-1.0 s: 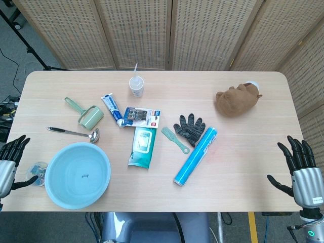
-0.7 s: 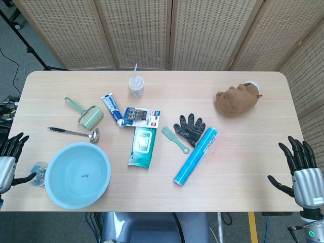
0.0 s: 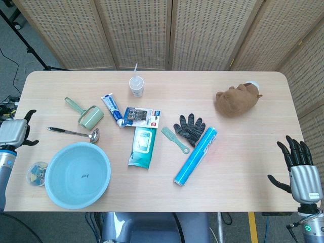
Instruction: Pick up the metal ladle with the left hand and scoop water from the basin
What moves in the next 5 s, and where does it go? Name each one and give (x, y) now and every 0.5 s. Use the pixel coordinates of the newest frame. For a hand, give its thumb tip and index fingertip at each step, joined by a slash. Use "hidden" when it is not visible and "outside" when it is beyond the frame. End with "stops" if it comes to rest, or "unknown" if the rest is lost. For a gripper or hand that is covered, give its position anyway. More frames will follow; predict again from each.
metal ladle with black handle: (74, 134) (74, 134) (74, 134) (74, 134) (75, 133) (75, 129) (72, 130) (63, 142) (66, 156) (78, 169) (86, 165)
left robot hand: (38, 141)/(36, 111) (46, 141)/(45, 127) (55, 135)/(56, 125) (62, 136)/(63, 126) (63, 133)/(63, 127) (60, 126)/(61, 122) (54, 123)/(56, 119) (46, 132)/(49, 129) (52, 143)/(54, 139) (67, 155)/(72, 147) (77, 150)/(82, 142)
right robot hand: (268, 176)/(277, 142) (267, 176)/(275, 143) (267, 175)/(274, 142) (268, 175)/(275, 142) (269, 175)/(277, 142) (269, 175)/(278, 142) (269, 175)/(279, 142) (269, 176)/(279, 142) (270, 176)/(280, 142) (271, 176)/(282, 141) (273, 174)/(285, 140)

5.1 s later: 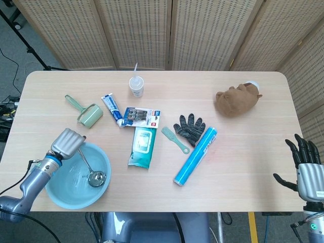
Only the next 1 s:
metal ladle with black handle: (88, 164) (86, 159) (75, 157)
left robot hand: (79, 148)/(84, 140) (78, 143)/(82, 137) (64, 142)/(67, 137)

